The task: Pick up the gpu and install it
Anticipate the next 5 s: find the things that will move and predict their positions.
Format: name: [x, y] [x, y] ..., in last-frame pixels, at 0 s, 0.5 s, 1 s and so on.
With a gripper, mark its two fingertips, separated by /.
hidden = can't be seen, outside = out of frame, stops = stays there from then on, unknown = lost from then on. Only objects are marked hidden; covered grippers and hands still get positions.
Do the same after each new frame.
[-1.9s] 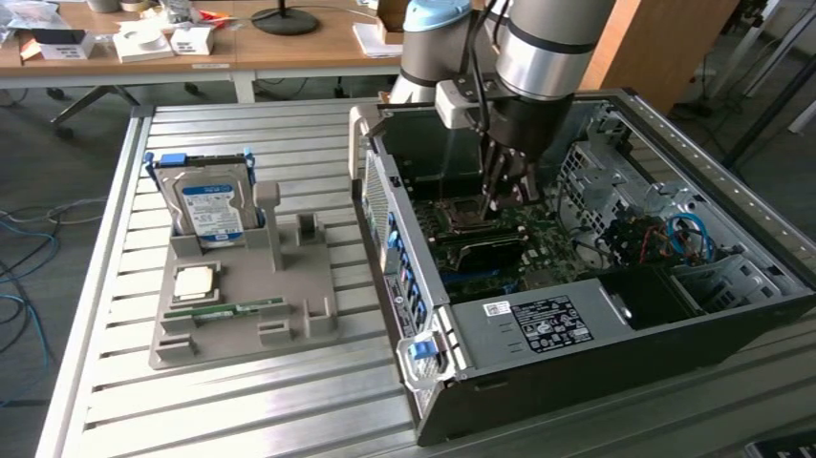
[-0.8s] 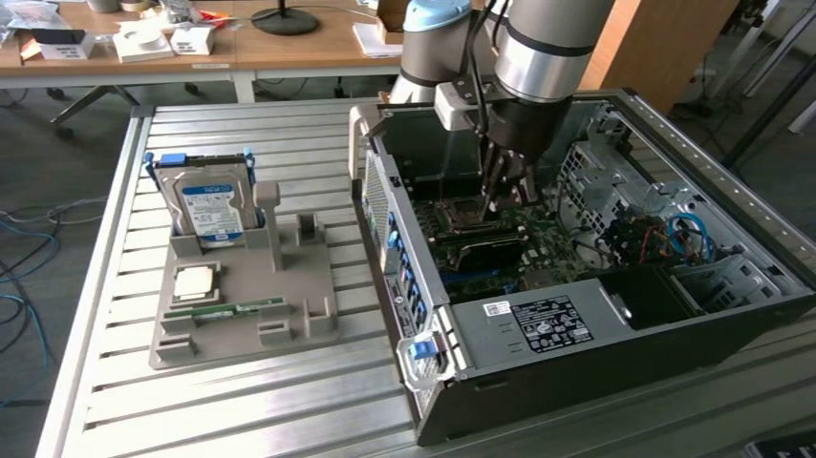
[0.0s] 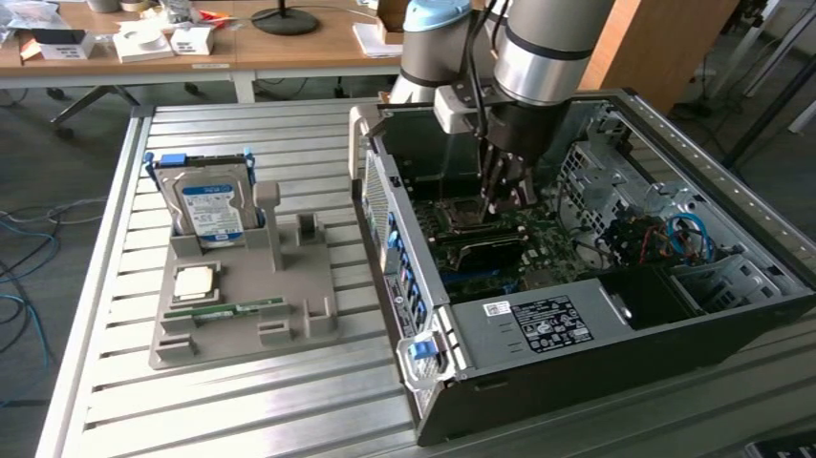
gripper: [490, 218]/[490, 218] [489, 219]/[489, 219] [489, 220]/[489, 221] [482, 224]/[482, 225] [481, 226]/[481, 227] [479, 227]/[479, 227] [479, 228]/[479, 228] [478, 229]/[478, 229] stops

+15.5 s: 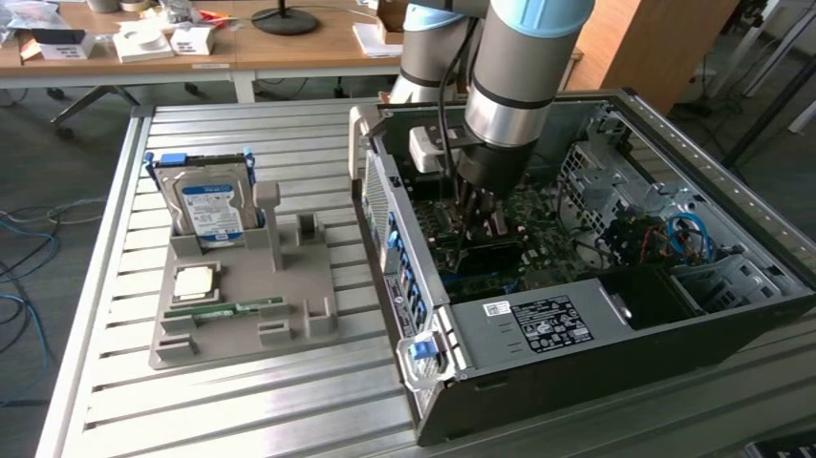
gripper: [469, 243]/[469, 243] [469, 243]/[469, 243] [469, 243]/[469, 243] [471, 237]/[471, 237] [472, 232]/[472, 232] [473, 227]/[473, 228] [473, 227]/[474, 227] [474, 225]/[474, 226] stops

